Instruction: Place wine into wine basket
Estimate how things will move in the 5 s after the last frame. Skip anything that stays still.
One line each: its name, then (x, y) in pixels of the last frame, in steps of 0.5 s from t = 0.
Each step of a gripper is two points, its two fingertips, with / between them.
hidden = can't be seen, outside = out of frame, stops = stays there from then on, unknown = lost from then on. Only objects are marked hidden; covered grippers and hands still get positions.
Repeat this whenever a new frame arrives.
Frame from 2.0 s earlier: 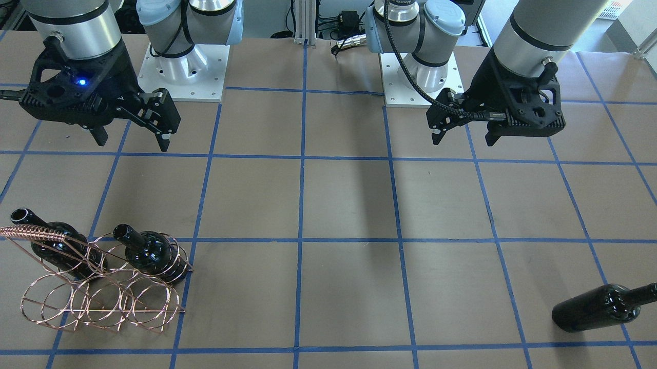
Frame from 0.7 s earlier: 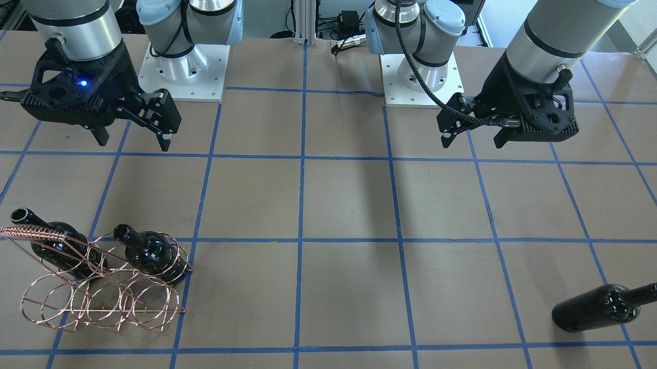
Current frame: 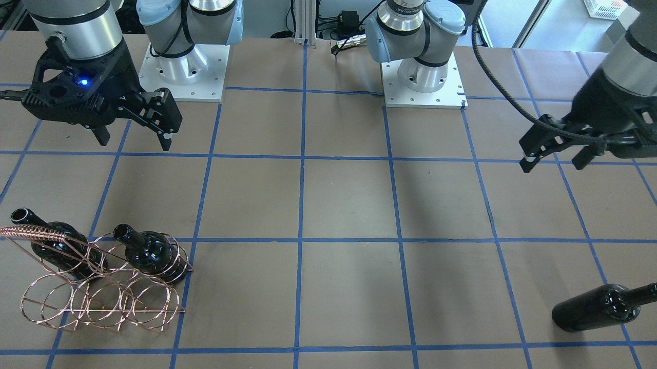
dark wine bottle: (603, 306) (603, 306) (603, 306) (603, 306) (603, 306) (603, 306) (603, 306) (603, 306) (603, 306) (601, 305) (565, 290)
robot's left gripper: (570, 165)/(522, 168) (652, 193)/(599, 195) outside/(629, 240) outside/(635, 273) outside/(622, 289) outside/(619, 296) outside/(622, 301) (655, 304)/(625, 303) (653, 304)/(628, 303) (647, 302)/(631, 302) (641, 288)/(624, 288)

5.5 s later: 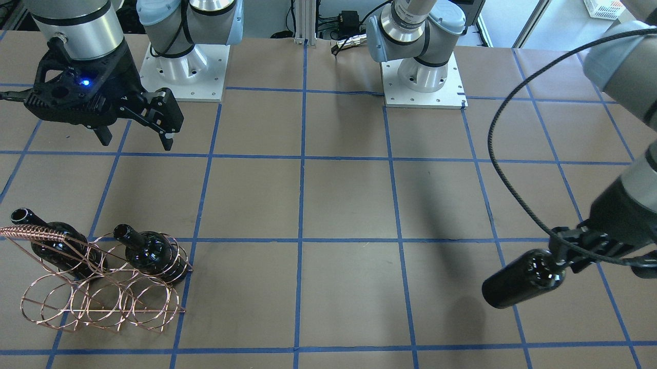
dark wine bottle: (531, 276) (440, 243) (398, 229) (369, 220) (365, 218) (361, 217) (358, 214) stops
robot's left gripper: (573, 268)/(555, 268) (470, 233)/(453, 233) (410, 209)/(394, 210) (387, 206)/(371, 208) (383, 205)/(368, 206) (378, 204)/(363, 205) (376, 202)/(361, 203) (383, 197)/(354, 200) (394, 182)/(349, 185) (462, 186)/(412, 189) (545, 187)/(494, 191)
robot's right gripper: (168, 147)/(110, 141) (168, 147)/(111, 141) (168, 147)/(111, 141) (168, 147)/(111, 141) (168, 146)/(111, 141) (169, 146)/(111, 141) (169, 146)/(111, 141) (168, 146)/(111, 141) (168, 146)/(111, 141) (197, 148)/(141, 144) (286, 161)/(234, 153)

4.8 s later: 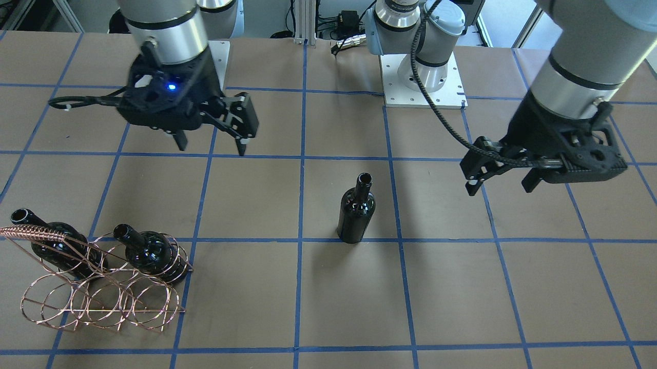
dark wine bottle: (356, 212) (356, 212) (356, 212) (356, 212) (356, 212) (357, 212) (355, 212) (331, 205) (275, 187) (194, 171) (151, 191)
robot's left gripper: (518, 188)/(466, 191) (559, 184)/(508, 189) (543, 178)/(492, 182) (529, 181)/(478, 184) (529, 182)/(478, 183) (527, 182)/(477, 183) (527, 182)/(476, 183) (526, 181)/(476, 183) stops
robot's right gripper: (239, 154)/(185, 148) (326, 166)/(277, 156) (370, 173)/(325, 161) (383, 178)/(337, 171) (377, 183)/(335, 179) (369, 188)/(345, 185) (367, 189)/(352, 188) (356, 183)/(341, 181) (288, 164)/(271, 162) (161, 128)/(141, 127) (77, 136)/(56, 134)

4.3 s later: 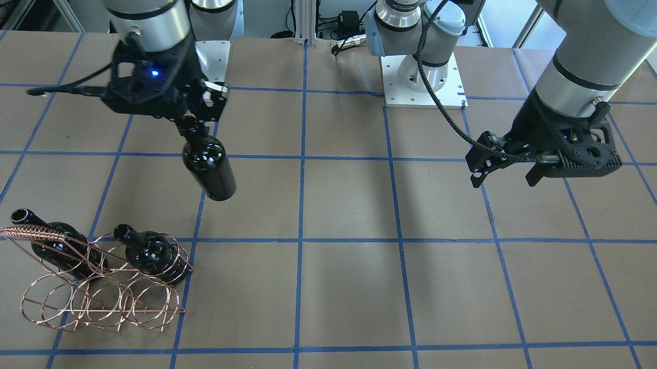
dark wine bottle: (207, 165) (165, 185) (122, 205) (79, 225) (81, 232) (89, 238) (101, 243) stops
robot's left gripper: (526, 182)/(475, 184) (523, 179)/(473, 181) (520, 182)/(471, 183) (520, 183)/(470, 185) (521, 183)/(471, 184) (517, 182)/(469, 184) (513, 182)/(465, 183) (512, 182)/(464, 183) (511, 182)/(463, 183) (501, 179)/(452, 179) (485, 149)/(432, 145)
robot's right gripper: (206, 135)/(187, 133) (89, 129)/(68, 128) (60, 158)/(38, 157) (53, 191)/(31, 191) (56, 200)/(34, 200) (60, 205)/(38, 206) (76, 217)/(55, 220) (79, 217)/(59, 219) (85, 186)/(27, 191) (117, 124)/(54, 129) (177, 110)/(118, 112)

